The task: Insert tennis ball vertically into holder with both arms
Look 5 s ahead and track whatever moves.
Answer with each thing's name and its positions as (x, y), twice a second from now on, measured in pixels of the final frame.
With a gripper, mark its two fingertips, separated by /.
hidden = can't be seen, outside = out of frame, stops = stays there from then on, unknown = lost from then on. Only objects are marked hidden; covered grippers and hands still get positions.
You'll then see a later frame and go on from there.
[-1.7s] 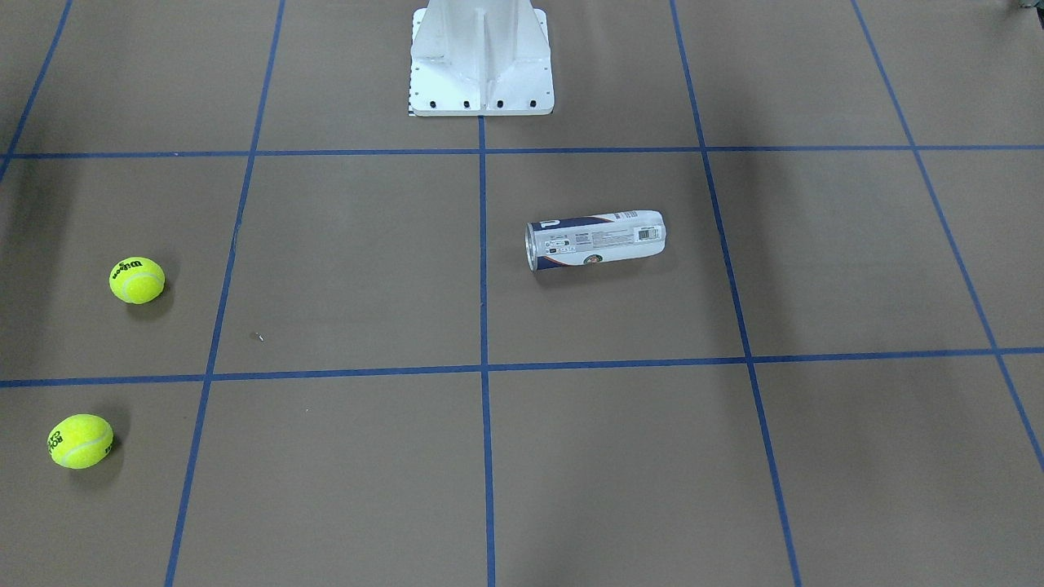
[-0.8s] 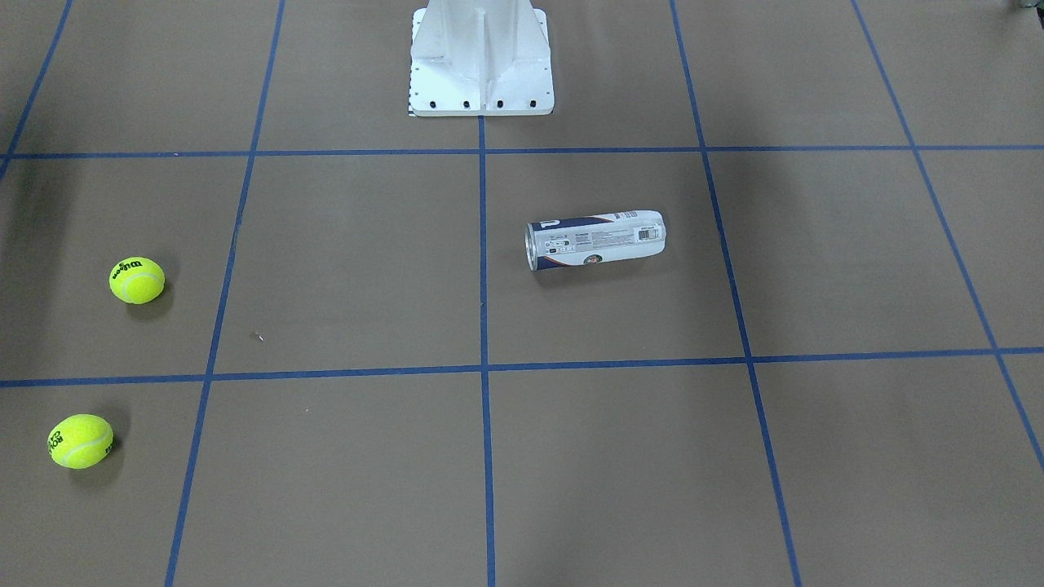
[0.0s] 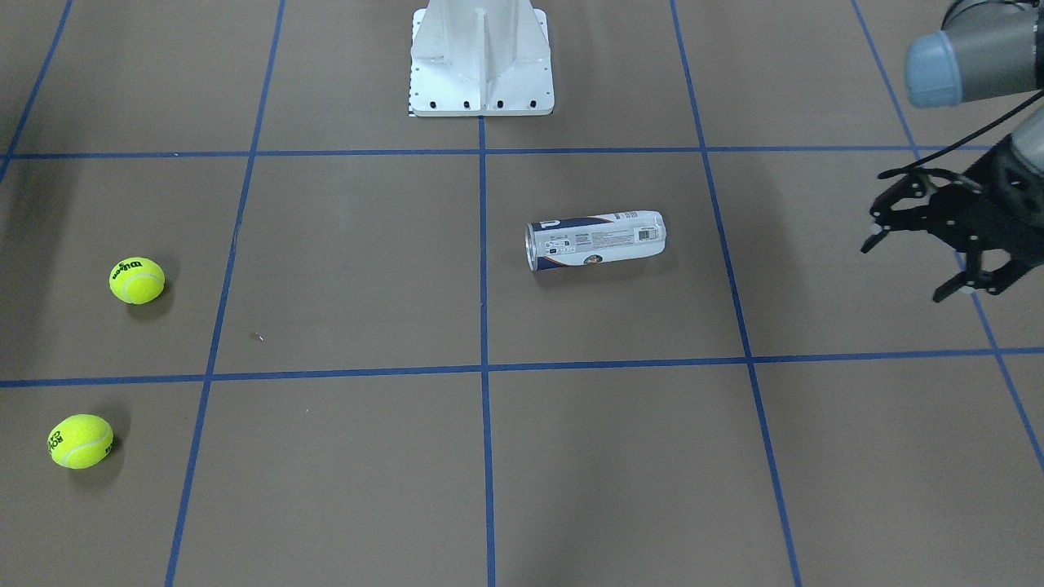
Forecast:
robot's left gripper: (938, 292)/(871, 248) (739, 274)/(692, 219) (631, 262)/(601, 208) (547, 246)/(527, 196) (530, 256)/(516, 207) (538, 269)/(526, 221) (536, 267)/(526, 219) (537, 268)/(527, 221) (538, 268)/(529, 221) stops

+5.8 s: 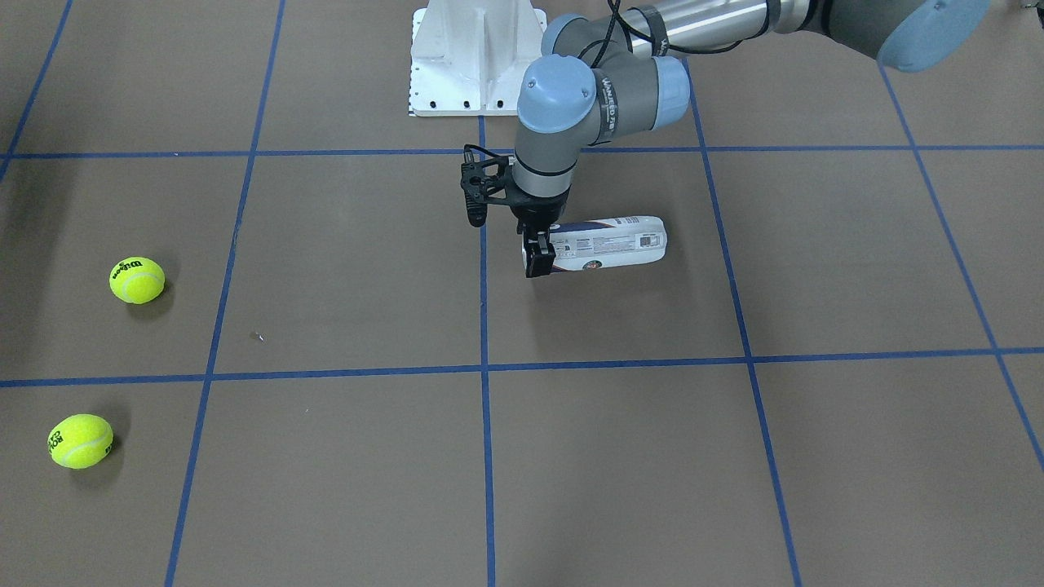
clear tennis ball can: (595, 245) (542, 244) (497, 248) (476, 260) (487, 262) (498, 264) (508, 266) stops
robot's left gripper: (532, 274)/(524, 236) (501, 258)/(488, 219) (449, 262)/(421, 222) (481, 263)/(442, 220) (528, 267)/(489, 223) (532, 272)/(494, 229) (525, 263)/(487, 218) stops

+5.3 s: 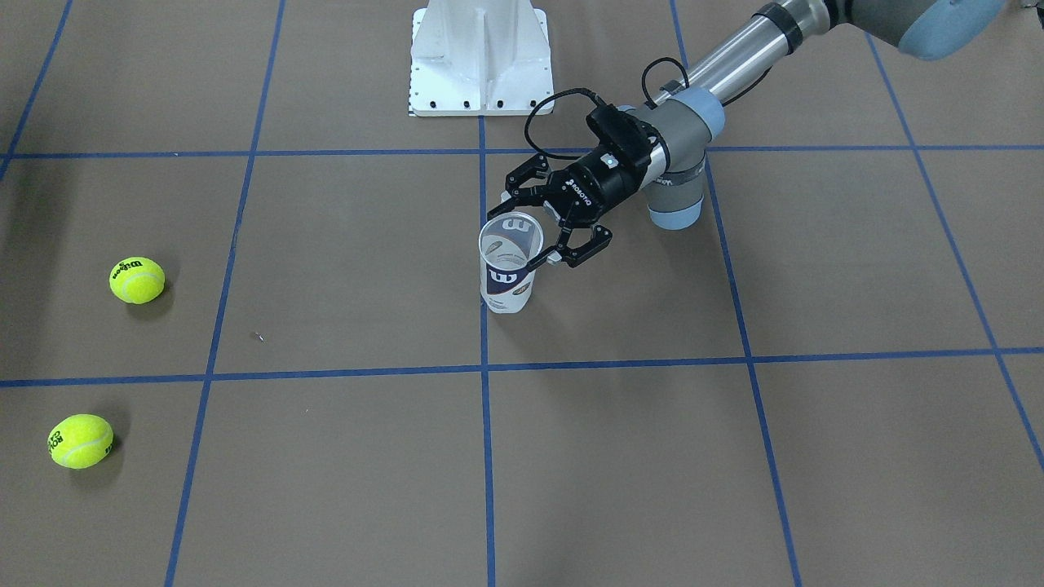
robot's left gripper: (526, 263)/(490, 219) (526, 262)/(491, 219) (529, 263)/(490, 216) (533, 264)/(490, 211) (531, 261)/(487, 208) (529, 248)/(485, 193) (565, 222)/(517, 167) (643, 207)/(596, 158) (657, 223)/(611, 176) (637, 236)/(600, 190) (632, 247)/(597, 202)
robot's right gripper: outside outside outside outside outside outside outside outside outside (25, 279)/outside (66, 280)/outside

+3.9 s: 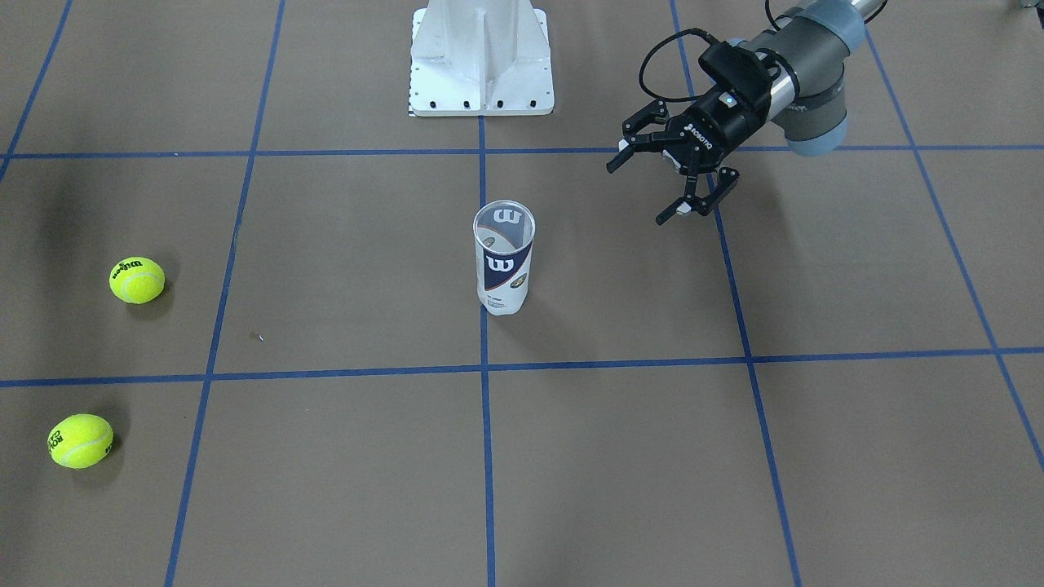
yellow tennis ball: (137, 280) (137, 280) (137, 280) (137, 280) (137, 280) (137, 280) (134, 279) (130, 276) (125, 274) (115, 277) (106, 279)
robot's left gripper: (656, 217)/(610, 170) (645, 237)/(604, 191) (632, 244)/(597, 199) (627, 249)/(593, 204) (626, 248)/(591, 203) (626, 248)/(591, 203) (626, 248)/(591, 203) (626, 248)/(592, 203) (617, 250)/(582, 204) (586, 265)/(554, 220) (559, 271)/(528, 224)
robot's right gripper: outside (17, 280)/outside (55, 279)/outside (113, 284)/(48, 295) (142, 280)/(79, 293) (158, 279)/(97, 292) (162, 279)/(104, 291) (159, 280)/(118, 289) (138, 270)/(94, 282) (114, 274)/(68, 287) (115, 276)/(69, 291)

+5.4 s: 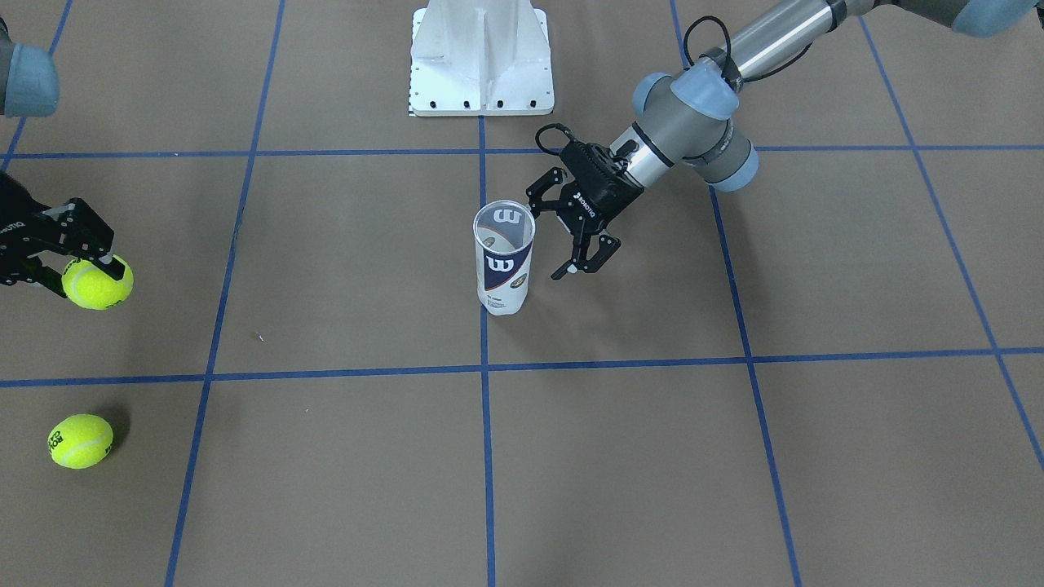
yellow tennis ball: (98, 280) (99, 282) (98, 282) (96, 282) (97, 281) (99, 280) (104, 279) (111, 276) (152, 266) (193, 256) (232, 244)
robot's left gripper: (552, 277)/(519, 231) (547, 275)/(513, 232) (537, 275)/(502, 232) (528, 280)/(493, 236) (526, 286)/(490, 243) (527, 290)/(489, 249) (518, 296)/(480, 255) (515, 305)/(476, 264) (514, 305)/(476, 264) (507, 303)/(472, 265) (502, 301)/(472, 270)
robot's right gripper: (118, 276)/(71, 292) (119, 277)/(73, 293) (117, 278)/(70, 294) (116, 278)/(69, 294) (116, 277)/(69, 294) (118, 275)/(71, 292) (121, 274)/(74, 292) (130, 270)/(83, 289) (160, 267)/(111, 289) (212, 249)/(161, 271) (265, 233)/(213, 256)

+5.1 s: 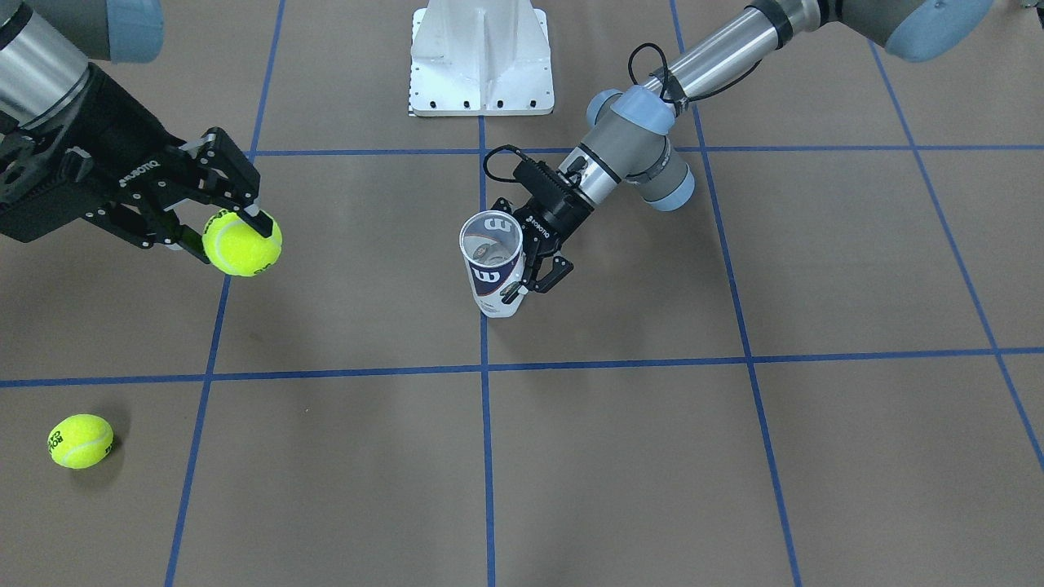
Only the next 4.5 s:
yellow tennis ball: (241, 241) (339, 222) (402, 221) (466, 220) (485, 222) (486, 235) (488, 256) (492, 275) (496, 294) (498, 300)
robot's right gripper: (287, 226)/(235, 250) (409, 208)/(357, 231) (491, 212)/(438, 234) (511, 216)/(460, 236) (511, 218)/(460, 237) (510, 219)/(460, 237) (523, 212)/(455, 236) (526, 206)/(454, 232) (523, 206)/(451, 231) (517, 210)/(444, 235)

